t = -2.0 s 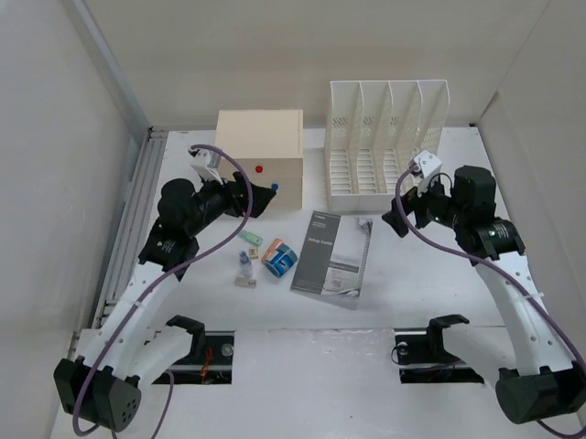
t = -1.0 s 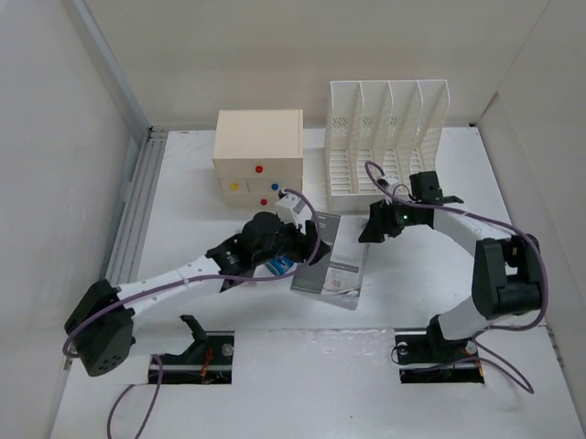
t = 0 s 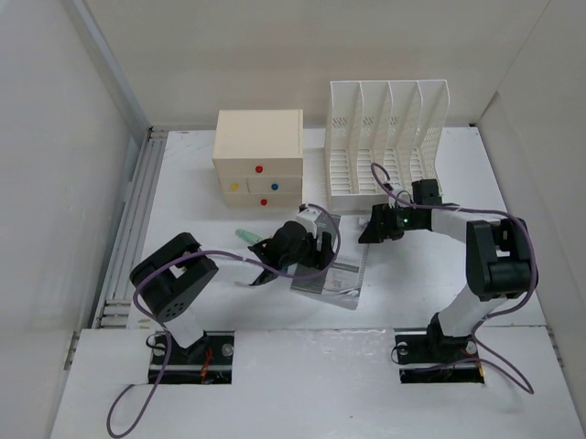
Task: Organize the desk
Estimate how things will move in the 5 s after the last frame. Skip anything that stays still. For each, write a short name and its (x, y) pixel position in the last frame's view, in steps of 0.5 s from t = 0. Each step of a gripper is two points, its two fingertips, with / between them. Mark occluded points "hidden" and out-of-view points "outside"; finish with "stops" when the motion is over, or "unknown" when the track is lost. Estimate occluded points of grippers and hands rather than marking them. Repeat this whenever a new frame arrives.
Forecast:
grey setup guide booklet: (332, 259) (331, 259) (334, 257) (347, 249) (368, 197) (390, 127) (399, 129) (381, 127) (377, 134) (378, 145) (382, 146)
robot's left gripper: (315, 247)/(334, 255) (305, 240)/(323, 246) (313, 235)/(326, 239) (316, 241)/(343, 252) (309, 212)/(337, 225) (293, 215)/(322, 228) (291, 219)/(320, 231) (291, 219)/(320, 232) (289, 219)/(318, 231) (270, 205)/(300, 209) (246, 172)/(259, 170)
robot's right gripper: (358, 241)/(371, 238) (351, 242)/(362, 239) (357, 243)/(358, 243) (365, 233)/(366, 232) (383, 193)/(384, 191) (416, 120)/(419, 119) (415, 124)/(419, 123) (385, 121)/(389, 121) (379, 137)/(384, 136) (379, 121)/(412, 107) (358, 189)/(362, 184)

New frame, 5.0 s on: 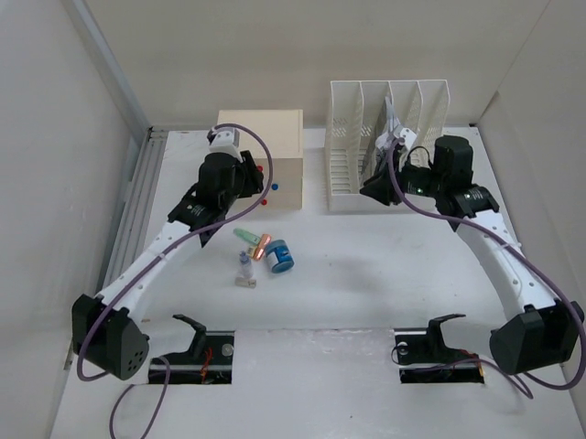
wide cream drawer with red knob: (259, 167) (259, 167) (259, 167) (259, 167) (259, 175) (258, 181) stops
robot's left gripper: (248, 176)/(261, 174) (250, 178)/(264, 176) (250, 173)/(263, 170) (255, 169)/(261, 168) (259, 190)/(265, 189) (252, 215)/(282, 208) (240, 206)/(267, 201) (192, 218)/(221, 212) (193, 223)/(223, 218) stops
robot's right gripper: (359, 189)/(362, 184) (358, 192)/(361, 188) (358, 193)/(360, 188) (358, 194)/(360, 188) (358, 195)/(360, 190) (356, 200)/(361, 188) (313, 246)/(315, 227) (297, 254)/(291, 228) (284, 262)/(272, 237) (282, 274)/(270, 251) (284, 273)/(274, 249)

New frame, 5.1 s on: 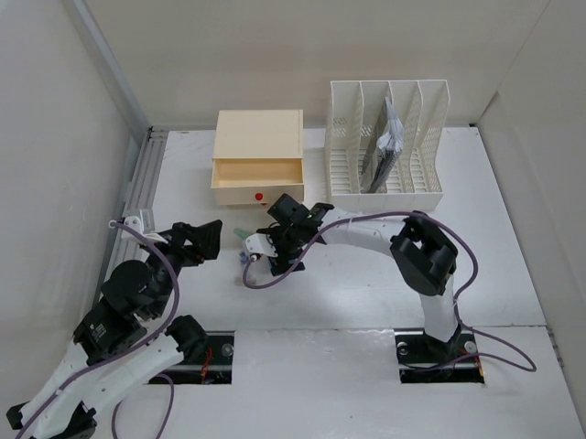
blue jar: (278, 257) hidden (272, 239) hidden hidden hidden hidden hidden hidden hidden hidden
robot's right gripper: (284, 273)/(274, 249) (282, 269)/(276, 249) (285, 268)/(279, 247) (264, 220)/(260, 193) (263, 183)/(269, 157) (269, 173)/(277, 149) (268, 175)/(275, 151) (268, 175)/(276, 148) (268, 167)/(270, 156) (265, 207)/(265, 207) (267, 200)/(267, 200)

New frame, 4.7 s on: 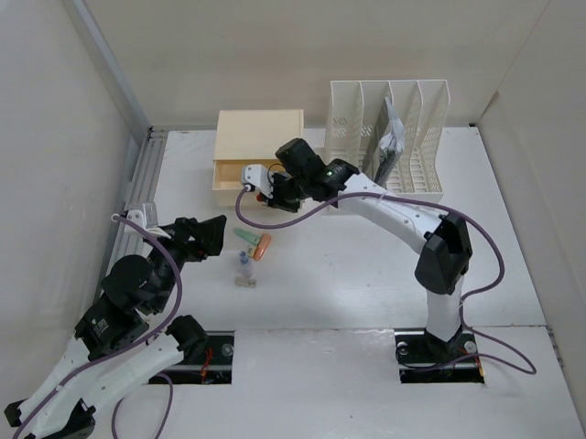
wide cream drawer with red knob: (259, 183) (259, 176) (259, 170) stops
robot's left gripper: (196, 218)/(223, 216) (197, 218)/(224, 216) (201, 216)/(229, 214) (208, 213)/(232, 211) (234, 202)/(245, 198) (243, 163)/(258, 161) (237, 198)/(247, 194) (227, 197)/(235, 190) (228, 194)/(235, 188) (229, 187)/(235, 182) (231, 187)/(234, 184)
robot's right gripper: (271, 207)/(271, 207) (267, 194)/(267, 194) (271, 173)/(271, 173) (272, 184)/(276, 174) (332, 135)/(333, 133) (338, 165)/(343, 153) (335, 169)/(339, 158) (332, 171)/(337, 160) stops

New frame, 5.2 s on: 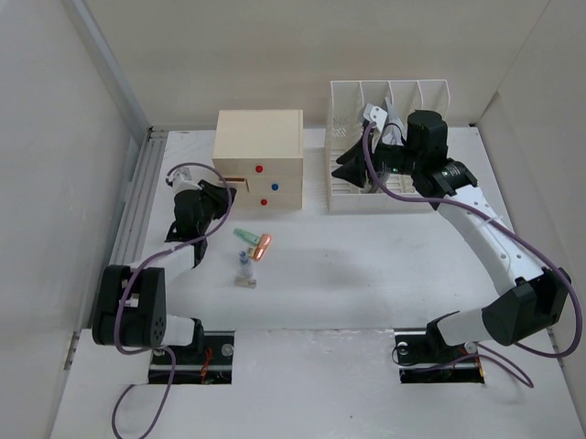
small cream drawer with yellow knob: (233, 187) (232, 197) stops
robot's left gripper: (230, 192)/(233, 189) (226, 211)/(230, 209) (222, 227)/(237, 213) (200, 207)/(218, 195) (164, 209)/(190, 194) (163, 212)/(190, 197) (161, 212)/(189, 197) (161, 213)/(189, 198) (160, 213)/(187, 198) (145, 217)/(172, 200) (141, 219)/(166, 202)
robot's right gripper: (331, 172)/(335, 162) (330, 176)/(333, 165) (325, 184)/(331, 165) (285, 237)/(284, 215) (258, 263)/(255, 242) (248, 264)/(245, 244) (244, 271)/(240, 251) (242, 273)/(240, 255) (242, 270)/(240, 260) (228, 232)/(227, 221) (220, 200)/(220, 187)

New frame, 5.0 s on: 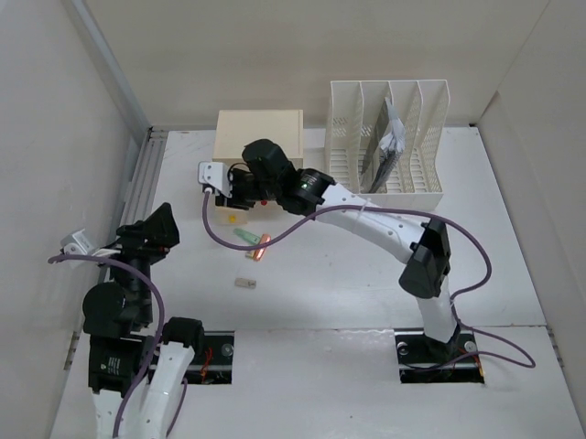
robot's left gripper: (140, 220)/(166, 202) (144, 223)/(169, 206) (146, 223)/(171, 206) (147, 224)/(171, 207) (147, 225)/(171, 208) (147, 226)/(171, 209) (146, 227)/(171, 211) (147, 227)/(172, 211) (148, 227)/(172, 211) stops
robot's right gripper: (220, 200)/(220, 187) (228, 200)/(229, 188) (230, 195)/(231, 185) (231, 197)/(232, 174) (218, 195)/(220, 168) (224, 201)/(224, 201) (233, 219)/(233, 219) (235, 212)/(235, 212) (236, 207)/(236, 207) (228, 215)/(228, 215) (213, 208)/(213, 208)

